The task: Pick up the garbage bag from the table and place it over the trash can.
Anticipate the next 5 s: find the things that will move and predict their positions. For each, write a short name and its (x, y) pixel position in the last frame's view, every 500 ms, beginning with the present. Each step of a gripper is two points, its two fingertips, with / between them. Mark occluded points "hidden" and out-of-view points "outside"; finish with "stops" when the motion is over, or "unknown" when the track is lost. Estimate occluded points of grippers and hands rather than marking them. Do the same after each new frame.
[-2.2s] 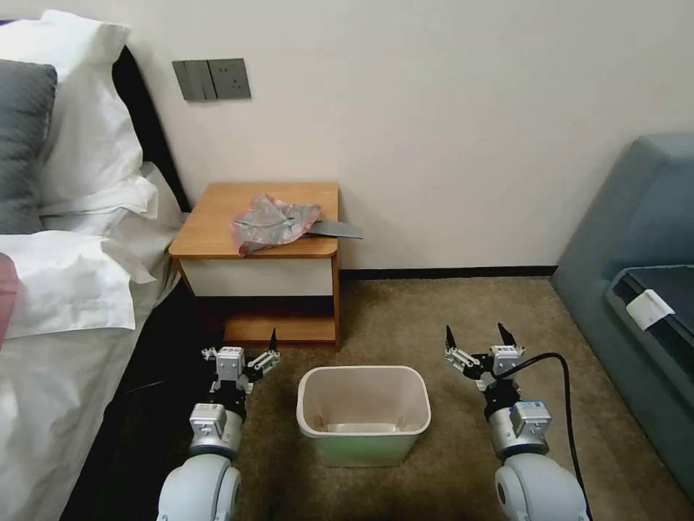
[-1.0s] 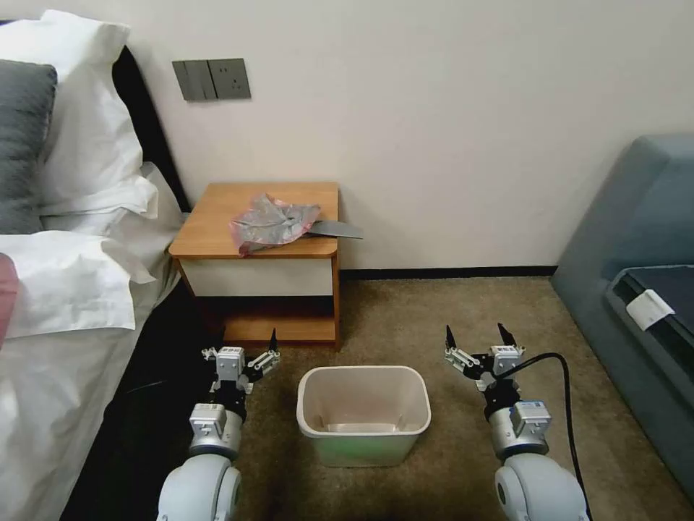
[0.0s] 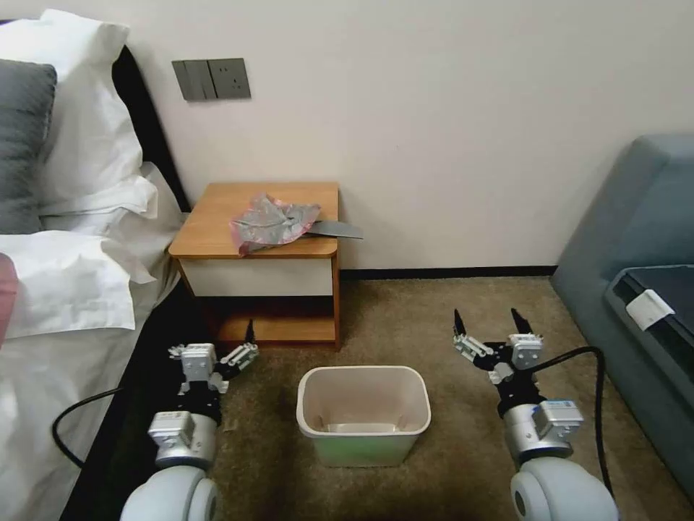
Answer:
gray garbage bag with pink trim: (284, 225) (284, 225) (284, 225) (284, 225) (284, 225) (284, 225) (284, 224) (286, 237) (299, 301) (309, 360) (309, 396)
robot's left gripper: (200, 321)/(254, 320) (148, 314)/(215, 310) (140, 323)/(210, 321) (139, 326)/(208, 322) (137, 331)/(206, 327) (127, 346)/(197, 339) (120, 354)/(191, 347) (118, 353)/(190, 345) (123, 341)/(194, 335) (129, 326)/(200, 321) (131, 315)/(202, 310)
robot's right gripper: (510, 313)/(455, 314) (539, 293)/(474, 290) (512, 304)/(457, 297) (500, 306)/(449, 297) (422, 267)/(409, 233) (373, 249)/(371, 212) (353, 247)/(349, 223) (345, 228)/(344, 223) (339, 241)/(339, 241) (361, 331)/(361, 331) (372, 369)/(372, 369)

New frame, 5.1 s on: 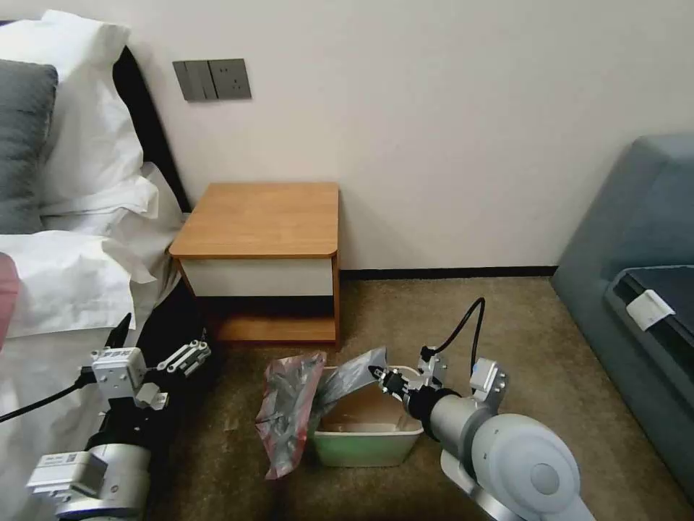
robot's left gripper: (130, 315)/(202, 309) (130, 313)/(202, 309) (141, 314)/(211, 311) (201, 324)/(265, 331) (254, 344)/(315, 358) (280, 369)/(320, 379) (279, 390)/(312, 393) (282, 396)/(312, 396) (292, 393)/(314, 392) (296, 392)/(309, 392) (302, 388)/(306, 388)
robot's right gripper: (371, 371)/(371, 371) (393, 389)/(374, 376) (415, 393)/(376, 365) (431, 378)/(393, 348) (441, 362)/(405, 333) (445, 362)/(408, 332) (443, 364)/(406, 334) (438, 369)/(401, 339) (441, 372)/(404, 343) (443, 374)/(405, 345) (440, 368)/(401, 341)

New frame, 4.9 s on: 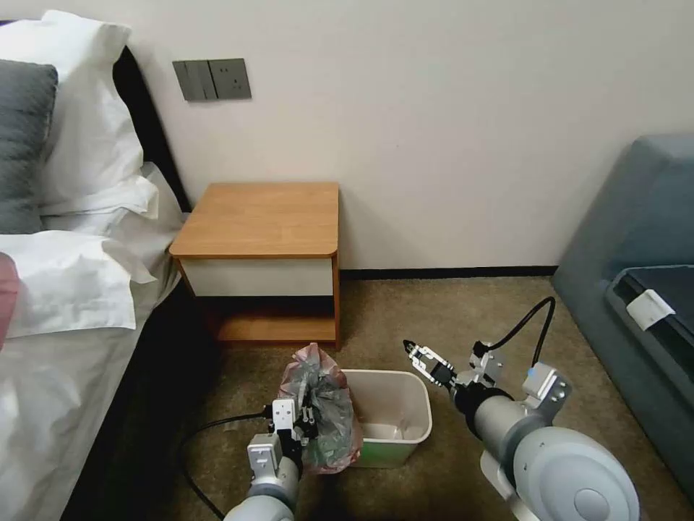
gray garbage bag with pink trim: (319, 410) (316, 401) (313, 391) (310, 381) (309, 380) (307, 371) (322, 346) (334, 348) (335, 347) (331, 346) (322, 336)
pale green trash can: (365, 417) (364, 404) (363, 391) (362, 378) (359, 376) (348, 368) (351, 369) (347, 355) (340, 347) (335, 345) (327, 337)
robot's left gripper: (303, 391)/(308, 390) (291, 367)/(295, 366) (293, 357)/(297, 357) (291, 355)/(295, 355) (287, 355)/(292, 354) (277, 356)/(281, 355) (281, 358)/(285, 357) (276, 347)/(280, 346) (266, 335)/(270, 334) (267, 334)/(270, 332) (257, 329)/(260, 327)
robot's right gripper: (443, 371)/(405, 343) (388, 388)/(345, 375) (363, 373)/(324, 358) (346, 370)/(326, 360) (338, 358)/(337, 358) (352, 335)/(352, 335) (388, 296)/(388, 296) (412, 308)/(411, 308) (409, 320)/(409, 320) (412, 327)/(400, 319) (426, 348)/(395, 330)

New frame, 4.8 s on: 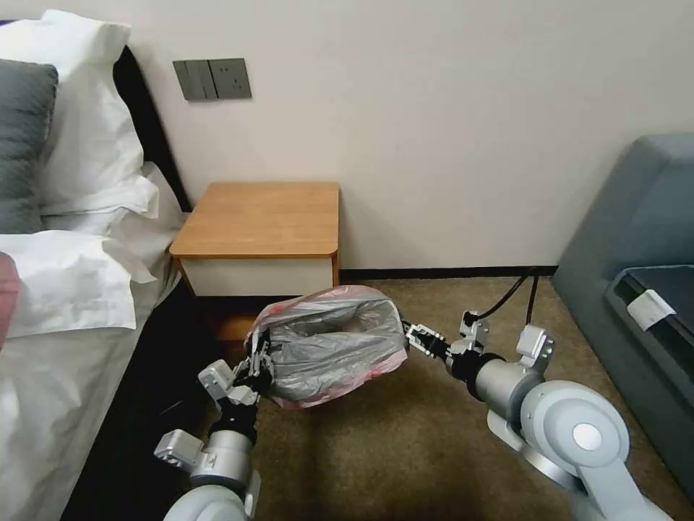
gray garbage bag with pink trim: (327, 345) (313, 323) (300, 326) (300, 322) stops
pale green trash can: (332, 344) (320, 326) (310, 326) (314, 322) (318, 322) (318, 324) (318, 326) (318, 322) stops
robot's left gripper: (263, 331)/(266, 329) (249, 324)/(252, 322) (237, 327)/(240, 324) (239, 329)/(241, 326) (243, 329)/(245, 326) (244, 330)/(247, 327) (244, 331)/(246, 328) (243, 329)/(245, 326) (242, 330)/(244, 327) (243, 332)/(246, 328) (247, 332)/(250, 329)
robot's right gripper: (418, 339)/(396, 326) (434, 353)/(397, 334) (434, 340)/(412, 305) (391, 313)/(394, 273) (386, 308)/(385, 277) (380, 297)/(380, 288) (383, 291)/(383, 291) (385, 303)/(385, 303) (382, 302)/(382, 281) (377, 303)/(375, 268) (369, 291)/(367, 273)

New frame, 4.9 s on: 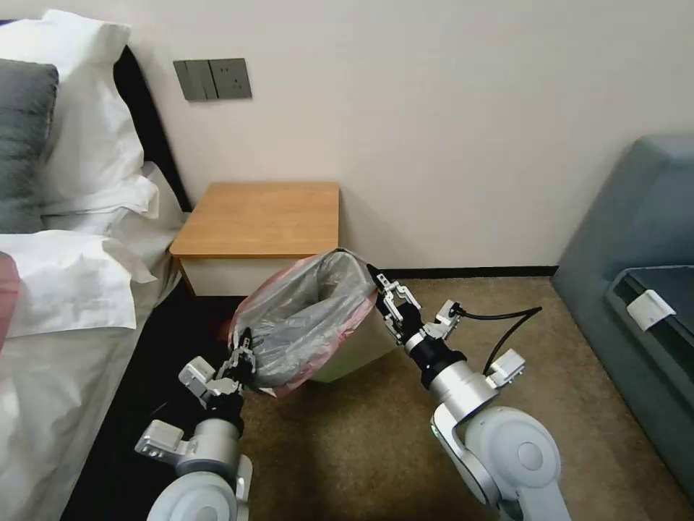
pale green trash can: (321, 321) (322, 320) (320, 322) (318, 323) (315, 324) (315, 320) (311, 320) (307, 322) (302, 325) (299, 327) (297, 329)
robot's left gripper: (247, 332)/(249, 329) (248, 331)/(250, 329) (247, 331)/(249, 328) (243, 329)/(245, 326) (241, 326)/(242, 323) (242, 324)/(244, 321) (240, 321)/(243, 318) (228, 318)/(230, 315) (231, 321)/(234, 318) (227, 323)/(231, 322) (220, 318)/(225, 317)
robot's right gripper: (369, 294)/(367, 271) (369, 285)/(368, 281) (378, 288)/(378, 288) (381, 297)/(381, 297) (382, 297)/(382, 297) (378, 295)/(377, 295) (381, 297)/(378, 296) (420, 291)/(400, 282) (364, 246)/(329, 271) (260, 313)/(254, 326) (254, 328)/(254, 329)

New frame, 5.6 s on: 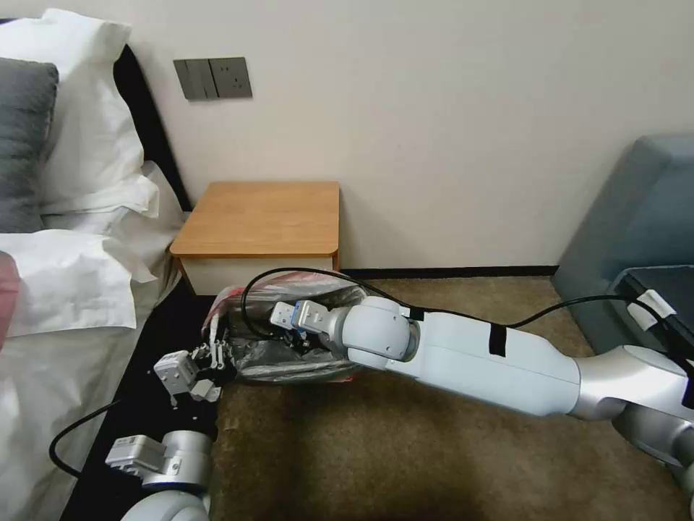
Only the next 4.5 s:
gray garbage bag with pink trim: (291, 329) (292, 330) (293, 332) (294, 337) (294, 342) (302, 353) (320, 373) (338, 393) stops
pale green trash can: (294, 331) (296, 332) (297, 334) (298, 339) (299, 344) (305, 356) (321, 379) (336, 401) stops
robot's left gripper: (221, 315)/(225, 314) (227, 315)/(231, 314) (228, 312)/(233, 311) (223, 316)/(228, 315) (225, 325)/(229, 323) (240, 348)/(244, 347) (273, 374)/(276, 372) (275, 383)/(291, 377) (255, 385)/(294, 372) (259, 393)/(302, 380)
robot's right gripper: (276, 326)/(276, 326) (284, 326)/(284, 326) (289, 329)/(289, 329) (273, 331)/(273, 332) (283, 317)/(283, 317) (340, 290)/(325, 306) (430, 282)/(381, 300) (433, 274)/(380, 292) (436, 281)/(382, 299) (438, 283)/(384, 299)

